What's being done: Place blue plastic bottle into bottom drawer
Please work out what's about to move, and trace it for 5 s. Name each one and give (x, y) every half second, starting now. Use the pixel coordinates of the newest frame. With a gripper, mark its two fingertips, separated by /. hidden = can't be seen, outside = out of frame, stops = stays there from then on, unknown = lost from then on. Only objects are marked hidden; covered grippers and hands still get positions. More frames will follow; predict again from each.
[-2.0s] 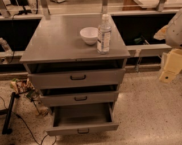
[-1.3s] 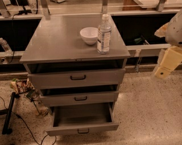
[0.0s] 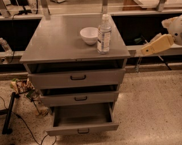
clear plastic bottle with blue and white label: (104, 36) (104, 36) (104, 36) (105, 35) (105, 36) (104, 36) (104, 36) (106, 35) (108, 34) (106, 43) (104, 51)
robot gripper with yellow fingers: (136, 53)/(162, 23) (121, 53)/(143, 28) (107, 54)/(126, 31) (105, 52)/(123, 30) (100, 50)/(115, 30) (97, 46)/(110, 30) (96, 42)/(104, 33) (99, 41)/(106, 32) (101, 41)/(108, 31) (99, 50)/(106, 39) (97, 58)/(105, 47)

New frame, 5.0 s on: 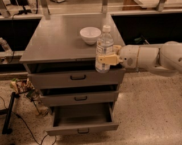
clear plastic bottle with blue and white label: (104, 51) (103, 54) (100, 65) (96, 79) (93, 85) (91, 91) (90, 102) (88, 110) (88, 113) (88, 115) (88, 120)
robot gripper with yellow fingers: (97, 58)/(105, 47) (96, 61)/(103, 50) (93, 72)/(100, 61) (90, 86)/(97, 74) (87, 93)/(94, 80) (85, 100)/(91, 85) (85, 109)/(90, 96) (84, 117)/(89, 104) (84, 119)/(89, 106) (84, 121)/(89, 109) (84, 125)/(89, 113)

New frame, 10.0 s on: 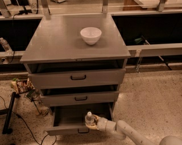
clear plastic bottle with blue and white label: (90, 120) (90, 120) (89, 119) (89, 111) (90, 108) (91, 108) (91, 111) (90, 111) (89, 112) (87, 114) (80, 115)
robot gripper with yellow fingers: (86, 125)/(91, 115) (86, 125)/(91, 115) (85, 124)/(90, 114) (85, 115)/(90, 105) (86, 113)/(90, 103) (87, 113)/(91, 103) (87, 117)/(92, 107) (86, 116)/(91, 107) (87, 118)/(91, 105) (89, 120)/(93, 105) (92, 120)/(95, 108)

